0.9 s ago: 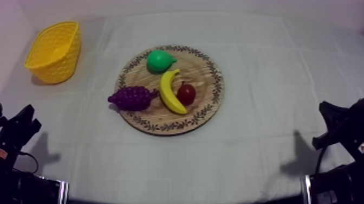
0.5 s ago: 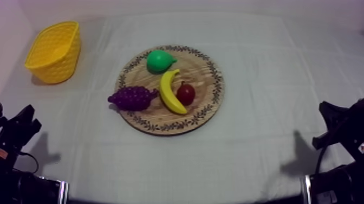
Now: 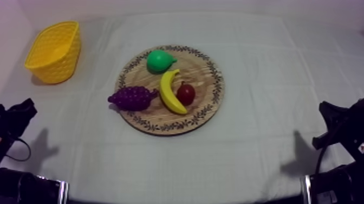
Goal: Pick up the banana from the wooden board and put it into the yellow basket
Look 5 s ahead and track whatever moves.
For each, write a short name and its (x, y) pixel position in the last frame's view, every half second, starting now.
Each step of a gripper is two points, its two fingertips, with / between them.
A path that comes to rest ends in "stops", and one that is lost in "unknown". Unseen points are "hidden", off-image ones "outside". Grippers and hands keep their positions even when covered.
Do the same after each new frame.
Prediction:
yellow banana: (169, 93) (169, 93) (169, 93) (169, 93) (169, 93) (169, 93) (169, 93) (169, 93) (171, 93) (173, 84) (152, 47)
robot's left gripper: (32, 103)/(32, 103) (33, 72)/(33, 72) (68, 58)/(68, 58) (129, 64)/(129, 64) (163, 69)/(166, 68) (144, 81)/(168, 76) (151, 86)/(175, 84) (153, 88)/(175, 86) (162, 89)/(175, 89) (163, 80)/(176, 80) (141, 44)/(156, 41)

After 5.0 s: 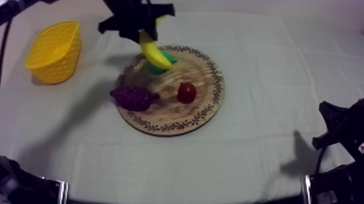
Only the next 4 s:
yellow banana: (152, 47) (108, 44) (63, 42) hidden hidden hidden hidden hidden hidden
robot's left gripper: (141, 44)/(156, 41) (90, 36)/(103, 32) (47, 38)/(57, 33) (35, 45)/(46, 37) (33, 45)/(42, 38) (32, 55)/(32, 55) (37, 88)/(37, 88) (41, 118)/(42, 118) (34, 110)/(34, 110)

